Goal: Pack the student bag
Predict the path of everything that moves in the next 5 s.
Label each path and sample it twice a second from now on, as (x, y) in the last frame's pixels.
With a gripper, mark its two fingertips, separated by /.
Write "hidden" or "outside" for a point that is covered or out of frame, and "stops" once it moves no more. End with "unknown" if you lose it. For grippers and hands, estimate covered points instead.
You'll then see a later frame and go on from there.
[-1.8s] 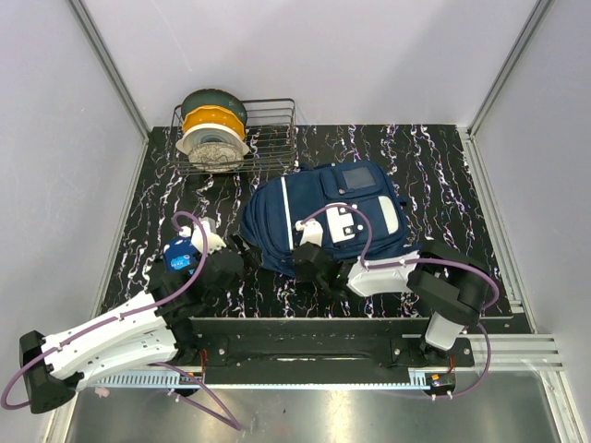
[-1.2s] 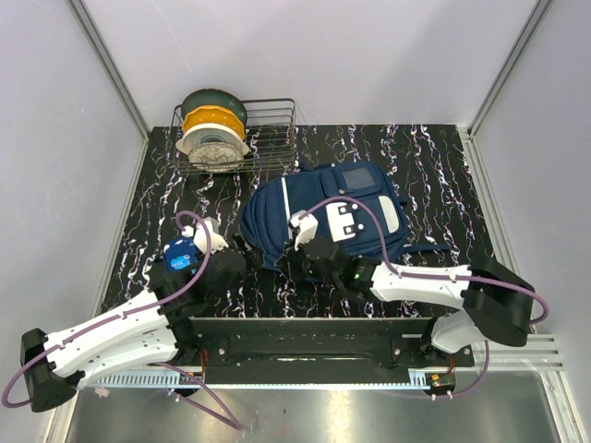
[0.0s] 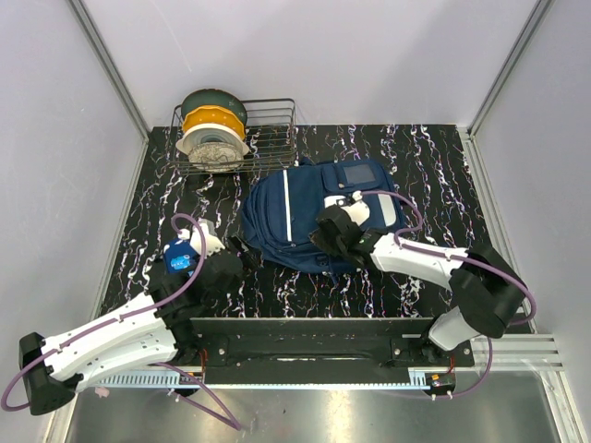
navy blue backpack: (323, 216) (326, 213) (330, 213) (331, 213) (330, 214) (329, 215) (331, 219) (336, 231) (348, 239) (352, 242) (344, 231)
robot's left gripper: (235, 262)/(258, 251) (246, 251)/(270, 240) (281, 236)/(303, 229) (282, 249)/(300, 241) (277, 248)/(291, 240) (278, 245)/(281, 243) (272, 242)/(272, 242) (271, 237)/(271, 237) (278, 237)/(278, 237) (274, 228)/(274, 228) (266, 233)/(266, 233)
robot's right gripper: (314, 235)/(314, 235) (317, 213)/(317, 213) (319, 211)/(319, 211) (319, 212)/(319, 212) (314, 216)/(314, 216) (314, 216)/(314, 216) (320, 215)/(320, 215) (335, 227)/(335, 227) (343, 236)/(343, 236) (342, 240)/(342, 240) (334, 216)/(334, 216)

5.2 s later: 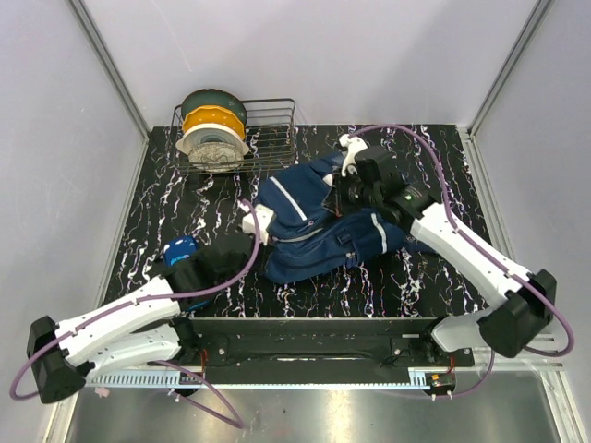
robot's left gripper: (274, 247)/(274, 247) (302, 261)/(302, 261) (308, 263)/(308, 263) (308, 263)/(308, 263) (308, 263)/(308, 263) (292, 255)/(292, 255) (261, 235)/(261, 235) (262, 225)/(262, 225) (230, 208)/(261, 208) (185, 262)/(212, 245) (157, 270)/(181, 247)
robot's right gripper: (325, 204)/(325, 204) (335, 218)/(357, 221) (331, 233)/(345, 245) (323, 229)/(335, 240) (322, 236)/(323, 237) (343, 233)/(343, 233) (351, 239)/(351, 239) (349, 229)/(349, 229) (345, 226)/(345, 226) (341, 219)/(341, 219) (340, 221)/(340, 221)

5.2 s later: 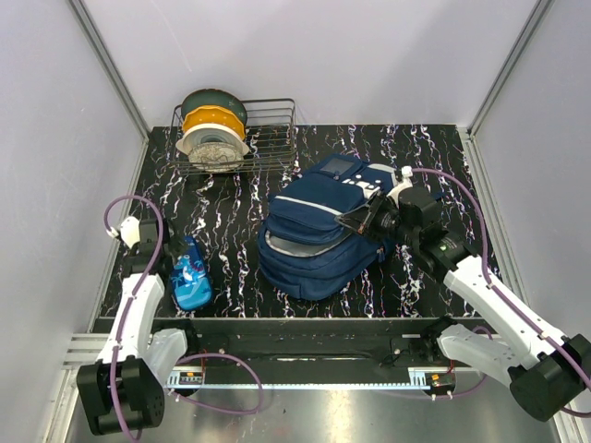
blue dinosaur pencil case: (188, 273) (196, 268) (218, 262) (237, 260) (248, 259) (254, 259) (256, 263) (257, 266) (259, 268) (259, 268) (251, 269)
robot's left gripper: (153, 273)/(176, 249) (173, 268)/(192, 245) (201, 257)/(219, 239) (219, 260)/(243, 248) (235, 254)/(257, 243) (245, 251)/(255, 246) (244, 257)/(255, 253) (247, 255)/(251, 254) (246, 262)/(261, 258) (256, 262)/(259, 261) (246, 264)/(250, 263)

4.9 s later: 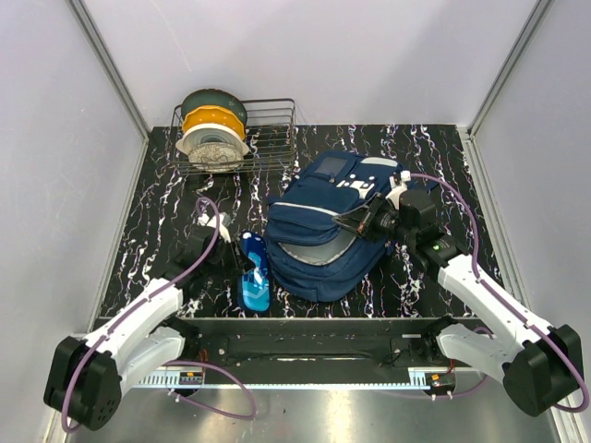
blue dinosaur pencil case: (253, 271) (247, 260) (262, 257) (279, 292) (297, 295) (308, 279) (314, 252) (320, 233) (322, 232) (322, 236) (320, 245)
robot's left gripper: (249, 266)/(252, 265) (239, 253)/(243, 253) (260, 247)/(263, 248) (278, 289)/(279, 290) (297, 290)/(298, 290) (309, 259)/(310, 259) (306, 240)/(308, 239) (305, 225)/(313, 220) (301, 232)/(319, 223) (300, 256)/(319, 250) (310, 258)/(312, 257)
robot's right gripper: (336, 221)/(336, 221) (336, 223)/(336, 223) (338, 223)/(338, 223) (340, 219)/(340, 219) (343, 215)/(343, 215) (348, 216)/(348, 216) (348, 220)/(348, 220) (343, 220)/(343, 220) (346, 219)/(346, 219) (341, 222)/(341, 222) (340, 223)/(340, 223)

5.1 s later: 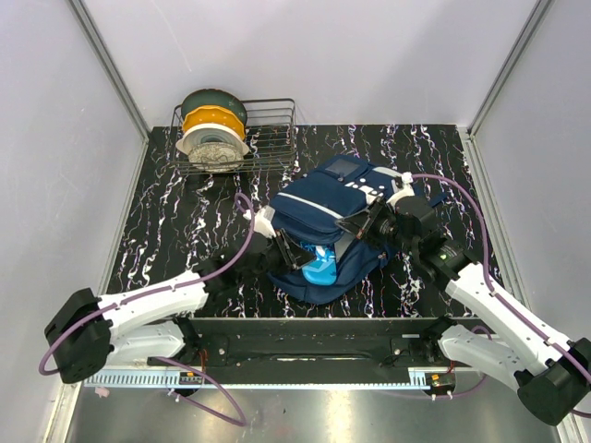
navy blue backpack: (334, 227) (337, 224) (339, 223) (338, 224) (342, 223) (343, 222) (341, 222) (345, 221) (345, 222) (345, 222) (333, 221)
blue dinosaur pencil case: (319, 247) (327, 227) (332, 217) (334, 219) (342, 219) (341, 216) (334, 218) (332, 215) (332, 217) (332, 217) (321, 206)
robot's left gripper: (310, 256)/(313, 255) (313, 235)/(316, 233) (314, 232)/(329, 222) (312, 246)/(319, 242) (333, 235)/(340, 232) (322, 244)/(338, 238) (299, 245)/(317, 246) (265, 243)/(295, 241) (259, 257)/(287, 251) (275, 246)/(288, 243) (276, 217)/(276, 217)
robot's right gripper: (340, 224)/(340, 224) (341, 222)/(341, 222) (346, 218)/(346, 218) (340, 223)/(340, 223) (346, 219)/(346, 219) (347, 221)/(348, 221) (353, 216)/(353, 217) (358, 210)/(359, 210) (359, 215)/(359, 215) (357, 216)/(358, 217) (353, 207)/(353, 207)

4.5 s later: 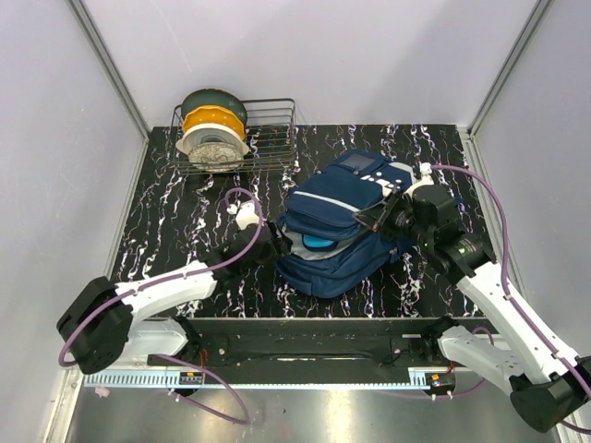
navy blue backpack: (345, 222) (334, 221) (332, 219) (332, 221) (332, 226) (332, 226) (333, 224) (335, 221) (340, 218) stops
blue dinosaur pencil case: (332, 218) (322, 206) (323, 208) hidden hidden hidden hidden hidden hidden hidden hidden
robot's left gripper: (274, 246)/(290, 242) (277, 221)/(277, 221) (290, 235)/(290, 235) (330, 270)/(351, 281) (292, 246)/(318, 256) (260, 233)/(285, 229) (286, 226)/(306, 223) (295, 228)/(310, 226) (305, 234)/(322, 236) (279, 232)/(304, 230) (282, 221)/(305, 218)
robot's right gripper: (357, 216)/(358, 216) (354, 209)/(354, 209) (349, 193)/(350, 194) (368, 211)/(370, 212) (381, 210)/(407, 221) (366, 245)/(385, 257) (356, 261)/(373, 278) (373, 255)/(374, 256) (389, 238)/(406, 249) (384, 245)/(398, 258) (331, 255)/(349, 265)

